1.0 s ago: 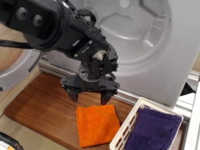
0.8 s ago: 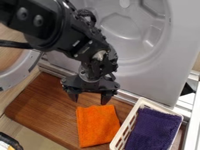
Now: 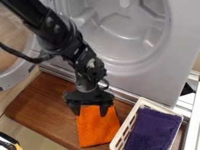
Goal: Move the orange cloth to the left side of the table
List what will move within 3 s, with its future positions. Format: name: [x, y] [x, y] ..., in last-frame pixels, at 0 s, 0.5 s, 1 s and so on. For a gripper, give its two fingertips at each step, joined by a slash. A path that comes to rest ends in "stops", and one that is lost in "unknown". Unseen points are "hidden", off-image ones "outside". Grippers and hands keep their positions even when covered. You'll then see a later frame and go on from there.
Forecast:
orange cloth: [97, 125] [97, 125] [97, 125] [94, 123] [80, 111] [67, 104] [62, 102]
robot gripper: [78, 116]/[103, 117] [82, 122]/[105, 124] [85, 128]/[107, 131] [83, 126]/[104, 128] [68, 113]/[89, 113] [55, 107]/[76, 106] [51, 106]/[71, 106]

